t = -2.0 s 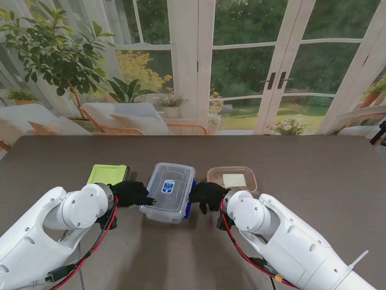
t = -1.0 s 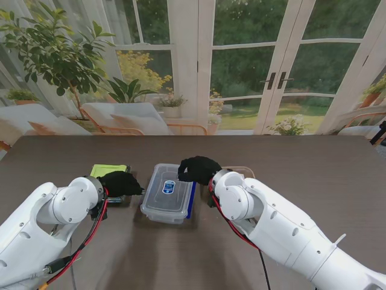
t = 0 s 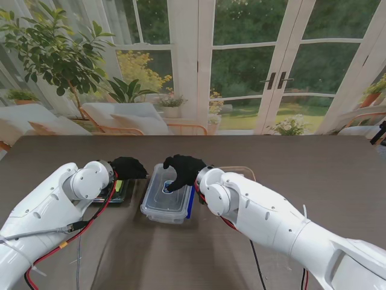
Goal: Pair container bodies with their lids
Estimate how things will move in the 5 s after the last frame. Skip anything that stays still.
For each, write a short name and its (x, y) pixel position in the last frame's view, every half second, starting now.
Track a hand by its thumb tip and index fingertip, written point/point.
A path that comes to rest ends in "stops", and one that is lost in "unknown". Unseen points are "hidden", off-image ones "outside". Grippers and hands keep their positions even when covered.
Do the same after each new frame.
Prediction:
left hand: (148, 177)/(147, 173) (150, 178)/(149, 173) (151, 175)/(153, 170) (151, 175)/(153, 170) (149, 176)/(151, 173) (147, 173)/(148, 170) (149, 176)/(151, 172) (155, 174)/(151, 176) (156, 173)/(152, 176) (156, 173)/(151, 177) (153, 175)/(148, 181)

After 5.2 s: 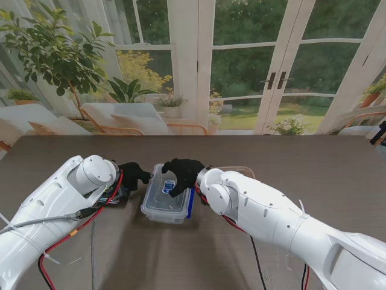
left hand: (152, 175)/(147, 182) (154, 175)/(150, 177) (156, 173)/(152, 175) (156, 173)/(152, 175) (156, 174)/(152, 176) (152, 179)/(148, 183) (146, 184)/(142, 193) (144, 190)/(138, 201) (146, 192)/(142, 203) (146, 189)/(144, 200) (142, 187)/(143, 201)

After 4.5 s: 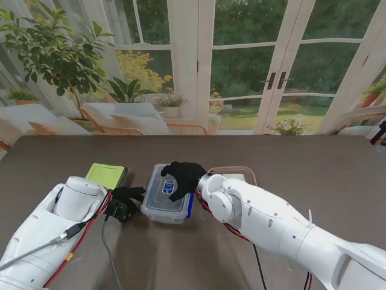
left hand: (146, 189)/(144, 200) (141, 187)/(143, 201) (139, 186)/(143, 201) (141, 187)/(144, 201) (143, 187)/(144, 201) (142, 187)/(144, 201) (137, 186)/(144, 202) (135, 183)/(143, 200) (134, 181)/(143, 198) (135, 177)/(145, 194) (136, 180)/(145, 198)

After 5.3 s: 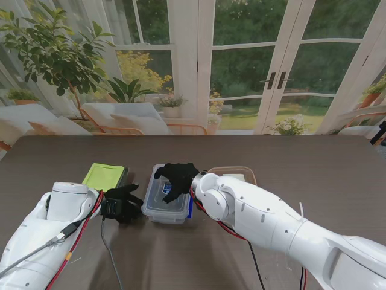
left hand: (138, 185)/(143, 203) (137, 182)/(144, 199) (137, 180)/(146, 194) (135, 178)/(147, 192) (136, 178)/(145, 196) (139, 180)/(147, 197) (141, 183)/(147, 198) (137, 188)/(143, 205) (139, 179)/(144, 194) (145, 173)/(148, 183) (149, 170)/(151, 177)

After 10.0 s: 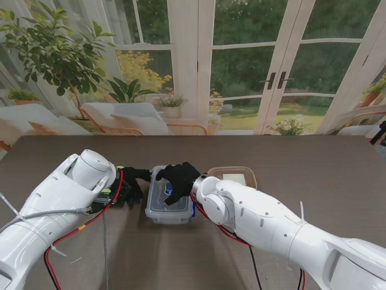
left hand: (151, 172)/(150, 181) (152, 172)/(150, 179) (153, 171)/(150, 177) (153, 170)/(150, 176) (153, 171)/(150, 179) (152, 172)/(150, 181) (150, 174)/(150, 185) (146, 175)/(150, 187) (144, 173)/(150, 185) (143, 173)/(150, 184) (142, 178)/(144, 192)

